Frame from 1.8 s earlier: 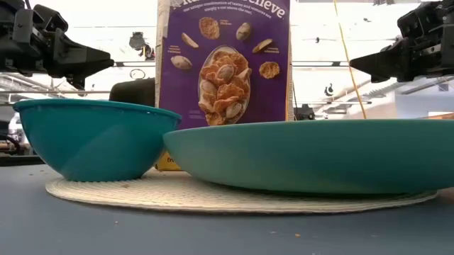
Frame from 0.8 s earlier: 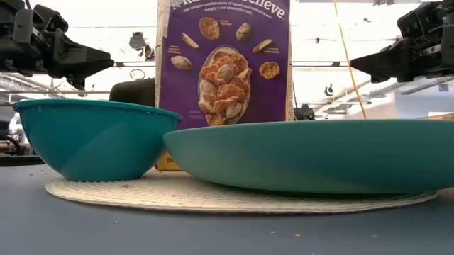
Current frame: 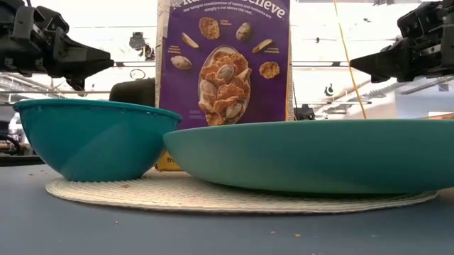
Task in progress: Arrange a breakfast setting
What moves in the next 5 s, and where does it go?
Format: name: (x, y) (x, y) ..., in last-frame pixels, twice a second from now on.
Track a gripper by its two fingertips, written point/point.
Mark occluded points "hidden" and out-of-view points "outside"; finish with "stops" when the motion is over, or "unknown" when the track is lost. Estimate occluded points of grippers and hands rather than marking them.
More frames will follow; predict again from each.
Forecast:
purple cereal box: (224, 72) (224, 72) (224, 72) (224, 72) (224, 72) (224, 72) (228, 73) (234, 73) (240, 76) stops
robot's left gripper: (114, 63)/(110, 57) (114, 61)/(110, 55) (117, 65)/(106, 49) (118, 55)/(104, 30) (127, 55)/(114, 34) (137, 43)/(125, 17) (146, 60)/(140, 40) (172, 57)/(170, 40) (172, 69)/(174, 57) (172, 74)/(169, 59) (172, 70)/(168, 50)

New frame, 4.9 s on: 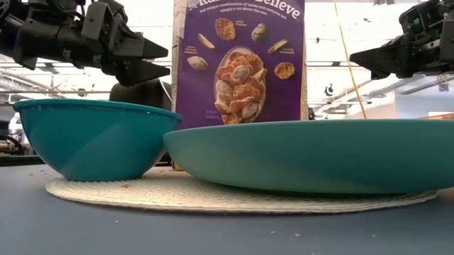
purple cereal box: (240, 74) (240, 74) (240, 74) (236, 77) (238, 67) (246, 27) (249, 4) (246, 1) (245, 0) stops
robot's left gripper: (172, 72)/(168, 53) (189, 61)/(187, 40) (213, 64)/(218, 48) (215, 59)/(217, 53) (217, 41)/(217, 40) (222, 4)/(222, 3) outside outside outside outside outside
robot's right gripper: (351, 67)/(351, 67) (351, 67)/(351, 67) (351, 67)/(351, 67) (351, 67)/(351, 67) (351, 67)/(351, 67) (351, 49)/(350, 50) (359, 20)/(347, 41) (361, 5)/(342, 34) (332, 4)/(318, 32) outside/(289, 14) outside/(262, 10)

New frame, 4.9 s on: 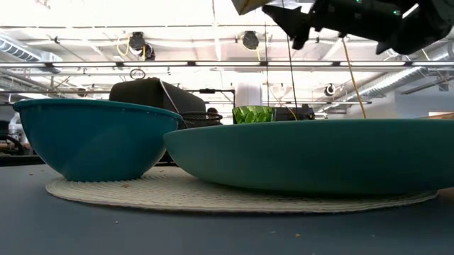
purple cereal box: (243, 0) (243, 0) (244, 0) (244, 0) (244, 0) (243, 0) (243, 0) (237, 0) (232, 0) (228, 0) (214, 7)
robot's left gripper: outside outside outside outside outside outside outside outside (124, 37)/(121, 22) (75, 65)/(76, 56) (74, 65)/(76, 57)
robot's right gripper: outside/(264, 9) outside/(262, 2) outside outside outside outside outside outside outside/(278, 13) (301, 16)/(290, 32) (313, 31)/(301, 44)

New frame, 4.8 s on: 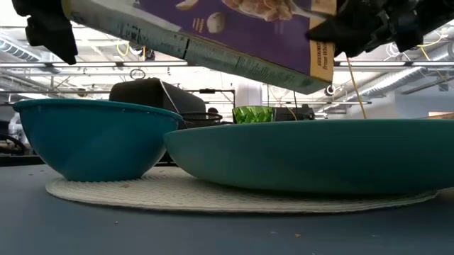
purple cereal box: (207, 8) (224, 4) (234, 3) (230, 10) (227, 18) (223, 25) (220, 10) (220, 29) (218, 33) (216, 28) (214, 19)
robot's right gripper: (307, 36)/(296, 50) (325, 31)/(313, 43) (318, 20)/(308, 31) (317, 48)/(307, 57) (313, 18)/(303, 30) (313, 29)/(302, 39) (312, 25)/(302, 35) (311, 24)/(301, 33) (309, 27)/(298, 36) stops

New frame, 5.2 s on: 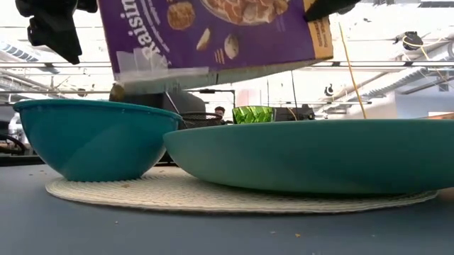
purple cereal box: (213, 14) (218, 25) (211, 10) (210, 14) (209, 18) (211, 19) (211, 3) (211, 10) (209, 23) stops
robot's right gripper: (305, 20)/(295, 29) (309, 24)/(298, 32) (303, 15)/(293, 24) (304, 20)/(294, 29) (302, 25)/(292, 33) (305, 21)/(294, 29) outside/(290, 1) (305, 14)/(294, 23) (300, 11)/(290, 21) (303, 18)/(292, 26) (301, 16)/(290, 24)

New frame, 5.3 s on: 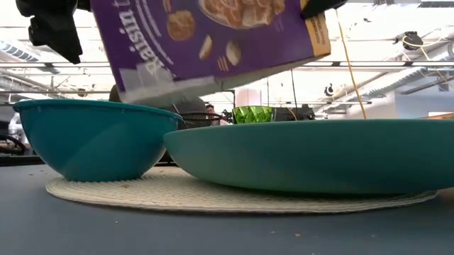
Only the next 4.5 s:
purple cereal box: (209, 21) (205, 19) (203, 23) (202, 23) (203, 24) (202, 18) (200, 13) (209, 25) (202, 20) (203, 11)
robot's right gripper: (302, 16)/(291, 24) (297, 6)/(286, 15) (302, 17)/(291, 26) (301, 21)/(290, 29) (299, 19)/(288, 27) (294, 11)/(284, 20) (298, 16)/(287, 24) (303, 19)/(292, 28) (297, 15)/(286, 24) (298, 12)/(287, 20)

